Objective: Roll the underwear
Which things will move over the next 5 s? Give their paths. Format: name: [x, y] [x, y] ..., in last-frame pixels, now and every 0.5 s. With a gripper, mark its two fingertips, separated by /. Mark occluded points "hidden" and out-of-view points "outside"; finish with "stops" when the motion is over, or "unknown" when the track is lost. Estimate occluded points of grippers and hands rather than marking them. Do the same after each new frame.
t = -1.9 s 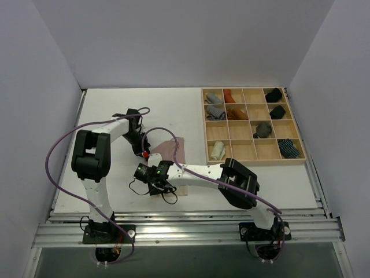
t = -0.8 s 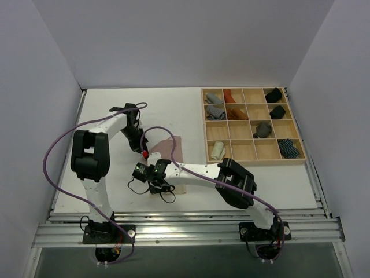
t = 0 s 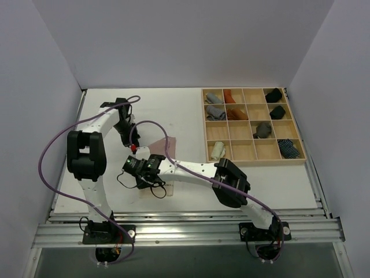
pink underwear with cream waistband: [157, 167] [155, 166] [153, 166] [153, 166] [153, 166] [153, 166] [152, 166] [150, 165] [153, 164] [157, 163] [159, 163]
robot's left gripper: [141, 151]/[141, 151] [135, 158]/[135, 158] [128, 159]/[133, 157] [127, 168]/[135, 162] [130, 171]/[136, 165] [133, 165]/[133, 165] [134, 164]/[134, 164] [130, 158]/[130, 158] [137, 155]/[137, 155] [149, 145]/[149, 145] [163, 149]/[163, 149]
robot's right gripper: [143, 186]/[143, 186] [139, 191]/[140, 190] [137, 194]/[140, 193] [141, 195]/[142, 194] [140, 195]/[142, 195] [140, 194]/[143, 193] [139, 191]/[141, 191] [138, 193]/[138, 193] [142, 191]/[142, 191] [152, 182]/[152, 182] [163, 184]/[163, 184]

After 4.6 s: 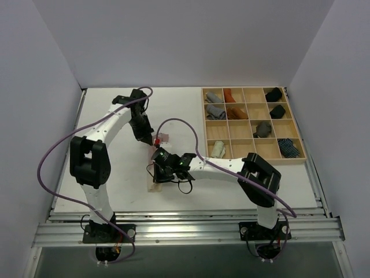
robot's left gripper: [152, 145]/[152, 145] [165, 148]/[166, 148] [157, 140]/[163, 137] [144, 175]/[151, 171] [150, 182]/[156, 178] [153, 184]/[153, 184] [146, 187]/[148, 186] [152, 186]/[156, 183] [155, 194]/[158, 191] [155, 184]/[158, 181] [163, 190]/[167, 187]
robot's right gripper: [154, 182]/[154, 182] [163, 184]/[164, 184] [165, 173]/[168, 173] [165, 169]/[168, 169] [172, 181]/[173, 181] [168, 178]/[169, 178] [166, 183]/[167, 183] [161, 147]/[162, 147] [167, 151]/[168, 151] [169, 149]/[170, 149] [161, 153]/[162, 153]

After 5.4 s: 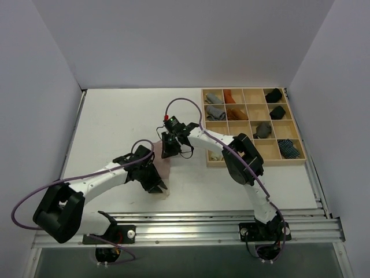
robot's left gripper: [162, 191]/[167, 187] [152, 194]/[157, 190] [156, 202]/[160, 198] [151, 185]/[159, 180] [146, 189]/[152, 182] [151, 193]/[156, 187] [152, 194]/[157, 188] [152, 198]/[157, 192] [153, 194]/[153, 194] [155, 183]/[155, 183] [153, 182]/[153, 182]
robot's right gripper: [163, 156]/[164, 156] [149, 147]/[151, 147] [153, 151]/[154, 151] [154, 145]/[158, 144] [159, 170]/[165, 170] [163, 184]/[169, 184] [166, 194]/[168, 194] [172, 196]/[173, 196] [170, 184]/[174, 183] [159, 183]/[164, 178] [155, 188]/[159, 182]

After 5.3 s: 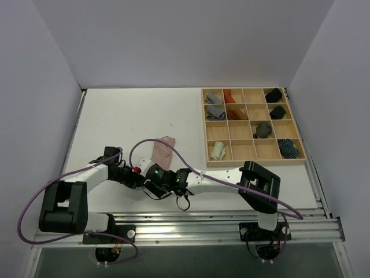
robot's left gripper: [152, 183]/[152, 183] [150, 184]/[150, 184] [148, 182]/[148, 182] [147, 181]/[147, 181] [133, 173]/[135, 165] [134, 175]/[137, 168] [139, 169]/[143, 162] [139, 168]/[143, 163] [146, 167]/[149, 164] stops
robot's right gripper: [154, 188]/[159, 182] [151, 189]/[155, 182] [149, 188]/[154, 181] [150, 185]/[151, 185] [152, 177]/[152, 177] [151, 173]/[151, 173] [150, 167]/[151, 166] [149, 164]/[150, 163] [150, 164]/[151, 163] [150, 165]/[152, 163] [155, 168]/[157, 167]

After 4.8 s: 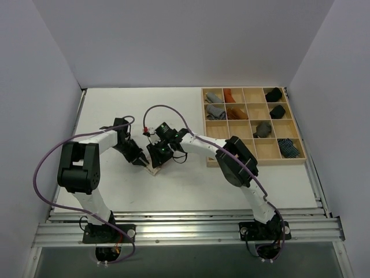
pink underwear with cream waistband: [162, 156] [163, 157] [163, 158] [163, 158] [164, 158] [165, 162] [164, 165] stops
robot's left gripper: [146, 165]/[148, 163] [146, 165]/[149, 162] [139, 168]/[146, 162] [144, 169]/[149, 163] [147, 166]/[147, 166] [146, 176]/[146, 176] [144, 180]/[144, 180] [144, 180]/[144, 180] [143, 181]/[144, 181] [136, 179]/[141, 174] [133, 176]/[139, 171]
robot's right gripper: [153, 167]/[155, 166] [156, 168]/[157, 167] [156, 168]/[157, 167] [156, 168]/[157, 167] [155, 168]/[157, 167] [147, 181]/[151, 178] [146, 191]/[149, 186] [141, 185]/[144, 181] [143, 186]/[146, 182] [146, 186]/[146, 186] [147, 180]/[147, 180]

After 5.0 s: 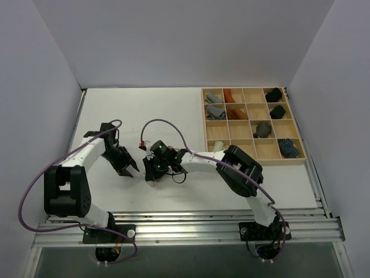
pink underwear with cream waistband: [164, 165] [165, 166] [165, 166] [166, 166] [167, 166] [169, 166] stops
robot's left gripper: [133, 177]/[139, 171] [142, 174]/[150, 168] [139, 178]/[147, 172] [145, 177]/[147, 175] [149, 178]/[149, 178] [151, 180]/[151, 180] [150, 182]/[150, 182] [150, 182]/[150, 182] [143, 180]/[147, 178] [141, 181]/[148, 177] [148, 178]/[155, 173]
robot's right gripper: [147, 180]/[147, 180] [148, 179]/[148, 179] [148, 179]/[148, 179] [149, 179]/[149, 179] [155, 177]/[159, 175] [150, 181]/[154, 176] [151, 186]/[155, 180] [152, 187]/[154, 182] [154, 185]/[154, 184] [156, 182]/[156, 182] [157, 182]/[157, 182]

